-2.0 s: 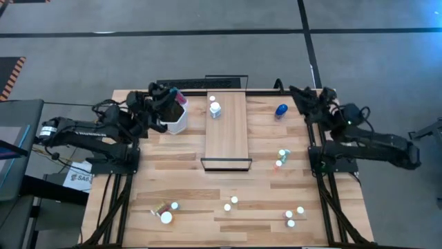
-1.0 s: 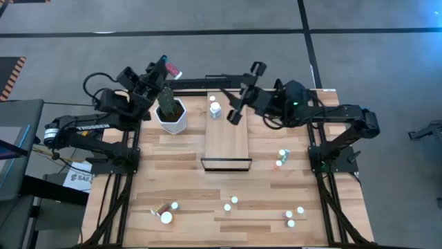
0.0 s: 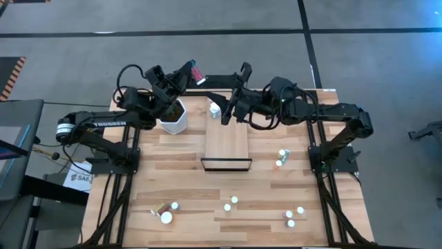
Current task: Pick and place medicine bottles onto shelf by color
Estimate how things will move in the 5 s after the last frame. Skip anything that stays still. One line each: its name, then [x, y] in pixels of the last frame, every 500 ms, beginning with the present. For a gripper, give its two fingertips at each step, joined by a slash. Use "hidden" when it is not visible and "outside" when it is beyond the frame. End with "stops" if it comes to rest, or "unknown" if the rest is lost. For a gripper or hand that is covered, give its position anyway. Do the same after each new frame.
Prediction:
pink tube with white cap: [198, 74] [202, 77] [204, 80] [204, 80] [205, 81] [205, 82] [205, 81] [204, 80] [210, 72] [217, 62] [230, 63]
robot's left gripper: [193, 61]/[191, 62] [199, 66]/[197, 66] [202, 68]/[200, 68] [203, 68]/[201, 68] [202, 67]/[200, 68] [206, 71]/[203, 71] stops
robot's right gripper: [204, 92]/[209, 77] [203, 92]/[208, 78] [203, 93]/[207, 80] [204, 91]/[207, 82] [203, 95]/[206, 85] [203, 94]/[207, 82] [204, 92]/[206, 84] [204, 92]/[206, 85] [205, 86]/[208, 80] [212, 73]/[215, 66] [225, 60]/[230, 54]

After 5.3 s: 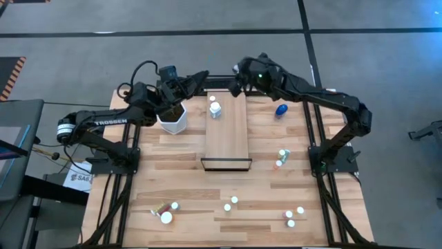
pink tube with white cap: [240, 66] hidden hidden hidden [227, 102] [224, 96] [236, 91] [246, 96] [242, 98] [233, 99] [224, 100]
robot's left gripper: [208, 72]/[205, 72] [211, 73]/[208, 74] [212, 78]/[209, 78] [212, 79]/[209, 80] [212, 79]/[209, 80] [212, 79]/[209, 79] [212, 79]/[209, 79] [212, 80]/[209, 81] [216, 83]/[213, 83] stops
robot's right gripper: [233, 69]/[238, 65] [233, 93]/[237, 90] [223, 100]/[227, 97] [220, 97]/[223, 94] [220, 101]/[222, 98] [219, 97]/[220, 94] [231, 96]/[232, 92] [243, 100]/[245, 96] [233, 93]/[236, 91] [222, 98]/[226, 96] [220, 99]/[224, 97]

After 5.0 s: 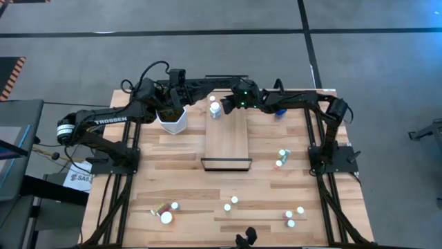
robot's left gripper: [216, 85]/[213, 86] [216, 85]/[213, 86] [216, 85]/[213, 86] [216, 85]/[213, 87] [216, 85]/[213, 87] [216, 85]/[213, 86] [215, 83]/[213, 85] [214, 79]/[211, 80] [210, 77]/[207, 77] [201, 70]/[198, 71] [197, 66]/[194, 67]
robot's right gripper: [220, 99]/[224, 97] [222, 100]/[225, 98] [222, 99]/[226, 97] [222, 101]/[225, 99] [219, 100]/[223, 97] [215, 99]/[222, 94] [227, 95]/[233, 88] [266, 107]/[272, 100] [280, 111]/[290, 110] [278, 109]/[288, 110] [278, 112]/[287, 115]

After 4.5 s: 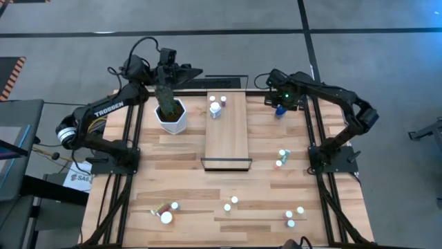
bottle with blue cap: [280, 111] [280, 111] [281, 111] [282, 111] hidden hidden hidden hidden hidden [235, 99] [235, 99]
robot's left gripper: [201, 70]/[198, 71] [197, 66]/[194, 67] [196, 65]/[193, 65] [196, 65]/[193, 65] [197, 68]/[193, 68] [192, 79]/[187, 79] [174, 80]/[167, 82] [174, 79]/[167, 81] [174, 80]/[167, 81] [174, 82]/[167, 83] [181, 83]/[175, 85]
robot's right gripper: [278, 109]/[288, 110] [278, 112]/[287, 115] [279, 112]/[288, 115] [279, 113]/[286, 115] [253, 107]/[261, 108] [241, 108]/[249, 106] [236, 105]/[244, 102] [233, 103]/[240, 100] [232, 101]/[240, 97] [236, 98]/[244, 94] [258, 124]/[266, 116]

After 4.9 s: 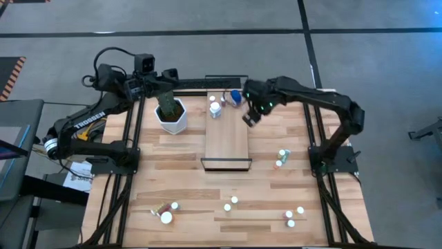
robot's left gripper: [179, 83]/[173, 85] [182, 81]/[177, 83] [184, 72]/[179, 74] [186, 73]/[181, 75] [186, 72]/[181, 74] [186, 72]/[181, 74] [186, 76]/[181, 78] [186, 81]/[181, 83] stops
robot's right gripper: [252, 118]/[260, 111] [279, 147]/[286, 140] [281, 152]/[288, 147] [278, 154]/[285, 149] [280, 154]/[286, 150] [275, 152]/[280, 149] [254, 129]/[258, 125] [237, 121]/[241, 117] [230, 117]/[234, 113] [227, 113]/[230, 109] [225, 109]/[229, 106]

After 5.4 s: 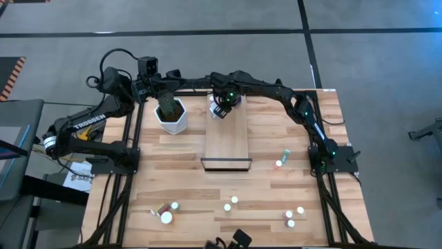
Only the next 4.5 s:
robot's left gripper: [185, 80]/[180, 82] [185, 80]/[180, 82] [185, 80]/[180, 82] [185, 82]/[180, 84] [185, 81]/[180, 83] [190, 73]/[187, 74] [192, 72]/[189, 73] [192, 71]/[189, 72] stops
robot's right gripper: [226, 110]/[230, 106] [224, 110]/[229, 105] [224, 109]/[230, 103] [236, 114]/[241, 106] [267, 135]/[272, 126] [288, 166]/[294, 158] [276, 165]/[281, 157] [277, 165]/[282, 157] [278, 168]/[282, 162] [277, 166]/[280, 162]

